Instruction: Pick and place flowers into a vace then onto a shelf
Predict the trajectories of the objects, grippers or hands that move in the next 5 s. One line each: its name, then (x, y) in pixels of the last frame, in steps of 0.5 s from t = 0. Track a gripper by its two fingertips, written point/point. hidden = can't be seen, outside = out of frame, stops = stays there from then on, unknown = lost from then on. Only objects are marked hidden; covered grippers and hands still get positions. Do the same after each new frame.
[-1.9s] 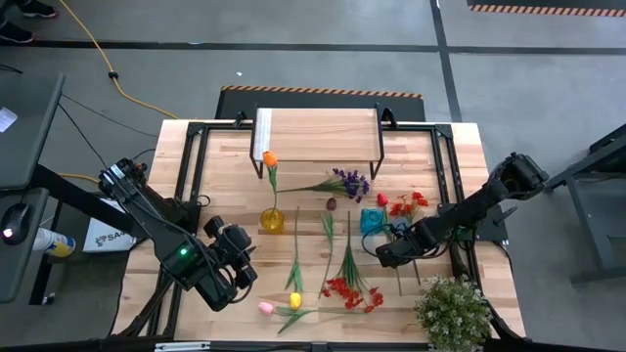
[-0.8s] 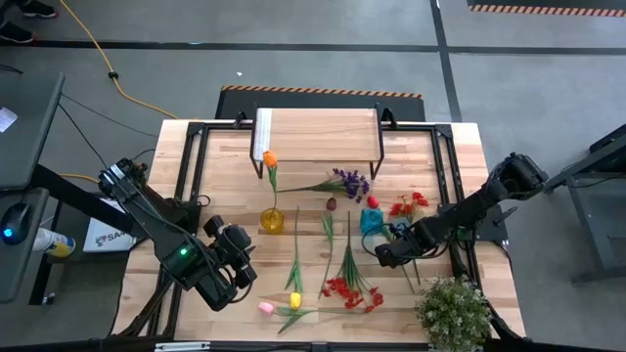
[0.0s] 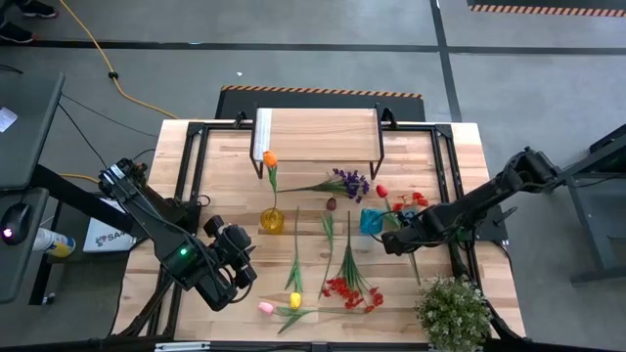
red tulip: (398, 227) (400, 220) (400, 209) (394, 194) (388, 173) (382, 155) (364, 166) (335, 176) (313, 184) (312, 188) (312, 190)
robot's left gripper: (249, 238)/(256, 248) (249, 238)/(256, 248) (250, 239)/(256, 249) (251, 240)/(258, 250) (253, 240)/(260, 250) (255, 237)/(262, 246) (267, 224)/(275, 233) (288, 221)/(295, 229) (287, 227)/(291, 239) (299, 229)/(302, 240) (299, 231)/(303, 241)
robot's right gripper: (405, 241)/(405, 241) (408, 235)/(408, 235) (410, 228)/(410, 228) (403, 218)/(403, 218) (381, 197)/(381, 197) (374, 189)/(374, 189) (356, 191)/(356, 191) (325, 201)/(325, 201) (312, 206)/(312, 206) (312, 212)/(312, 212) (312, 218)/(312, 218)

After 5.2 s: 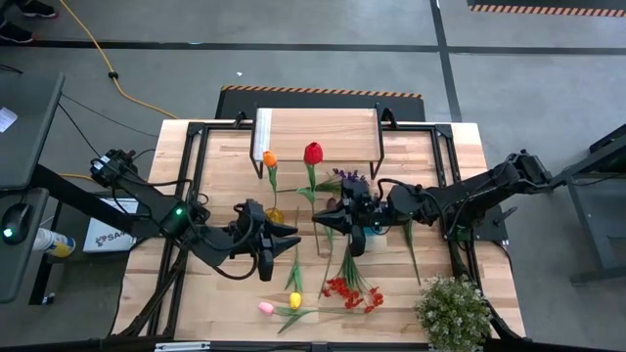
red tulip: (313, 189) (303, 198) (304, 211) (304, 224) (304, 227) stops
robot's left gripper: (299, 231)/(303, 242) (303, 232)/(308, 243) (302, 226)/(307, 237) (303, 224)/(309, 234) (307, 236)/(313, 246) (306, 242)/(311, 252) (305, 234)/(310, 243) (308, 235)/(313, 245) (308, 243)/(312, 253) (308, 242)/(313, 252) (308, 238)/(313, 248)
robot's right gripper: (312, 218)/(312, 218) (305, 225)/(305, 225) (309, 241)/(309, 241) (309, 243)/(309, 243) stops

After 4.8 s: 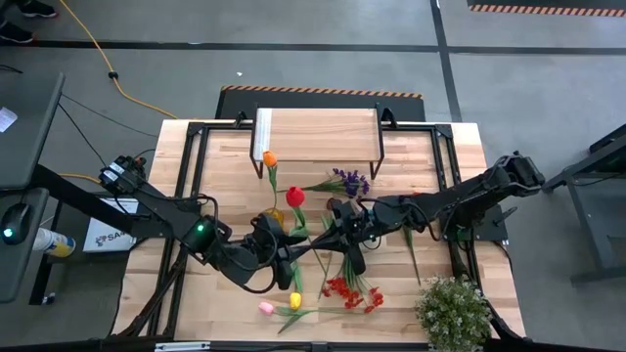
red tulip: (305, 230) (305, 230) (304, 229) (302, 231) (301, 230) (300, 229) (286, 226) (262, 220) (248, 212) (248, 211) (256, 213)
robot's left gripper: (308, 239)/(313, 249) (310, 233)/(316, 243) (312, 230)/(317, 240) (314, 233)/(315, 235) (314, 232)/(315, 234) (310, 232)/(311, 234) (298, 234)/(299, 236) (273, 218)/(274, 220) (257, 206)/(258, 207) (257, 204)/(258, 206) (263, 202)/(265, 204)
robot's right gripper: (310, 246)/(310, 246) (310, 246)/(310, 246) (311, 247)/(311, 247) (311, 247)/(311, 247) (311, 247)/(311, 247) (314, 254)/(314, 253) (316, 258)/(313, 251) (313, 251)/(311, 243) (311, 245)/(309, 236) stops

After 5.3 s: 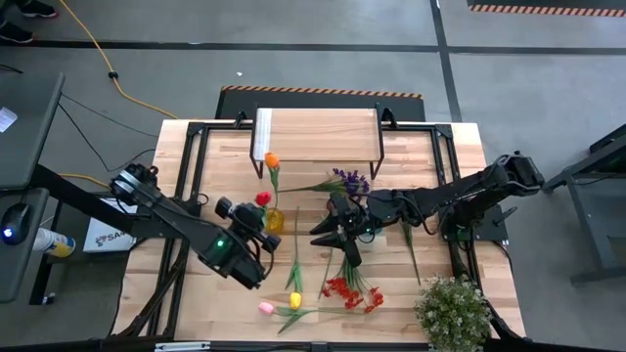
red tulip: (264, 213) (264, 214) (264, 215) (256, 214) (246, 212) (238, 211) (240, 211) (243, 211) (241, 211) stops
robot's left gripper: (265, 206)/(267, 207) (268, 213)/(270, 214) (262, 213)/(268, 216) (254, 211)/(261, 216) (245, 210)/(261, 220) (240, 210)/(258, 222) (239, 211)/(257, 223) (247, 213)/(263, 229) (253, 219)/(268, 236) (258, 220)/(274, 238) (272, 224)/(286, 245)

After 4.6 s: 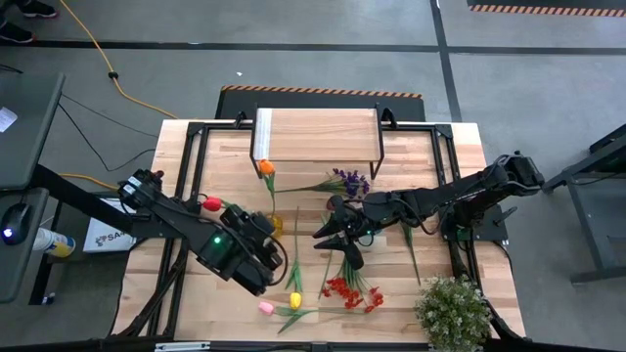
robot's left gripper: (260, 220)/(276, 239) (275, 225)/(288, 248) (286, 248)/(295, 273) (283, 272)/(289, 302) (273, 286)/(280, 315) (262, 314)/(268, 343) (255, 334)/outside (252, 337)/outside (250, 331)/outside (251, 321)/outside (251, 319)/(256, 350)
robot's right gripper: (314, 246)/(312, 238) (323, 248)/(323, 240) (326, 255)/(324, 247) (327, 271)/(322, 263) (335, 286)/(329, 279) (340, 302)/(332, 294) (349, 331)/(342, 321) (332, 344)/(328, 334) (332, 328)/(330, 320) (338, 331)/(335, 323) (326, 320)/(324, 312)

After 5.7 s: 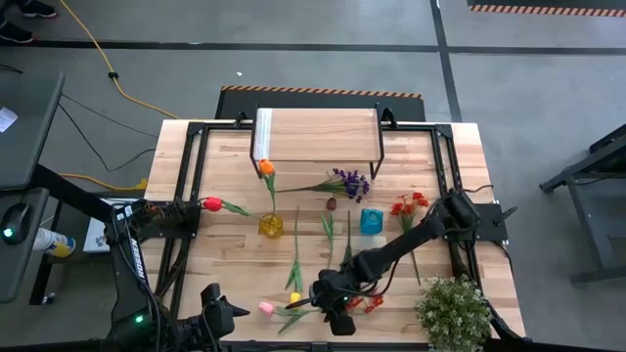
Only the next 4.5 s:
pink tulip: (300, 313) (301, 314) (301, 315) (301, 315) (298, 319) (292, 308) (284, 285) (268, 234) (251, 195) (246, 195)
robot's left gripper: (249, 313)/(255, 344) (249, 314)/(255, 344) (249, 314)/(255, 344) (249, 313)/(255, 344) (249, 315)/(254, 345) (247, 316)/(253, 346) (233, 322)/(239, 350) (230, 319)/(237, 347) (232, 315)/(240, 343) (234, 311)/(242, 339)
robot's right gripper: (324, 322)/(322, 315) (325, 320)/(324, 313) (325, 322)/(323, 315) (323, 318)/(323, 316) (320, 319)/(320, 318) (315, 314)/(315, 314) (310, 287)/(310, 287) (288, 241)/(288, 241) (272, 206)/(272, 206) (262, 208)/(262, 208)

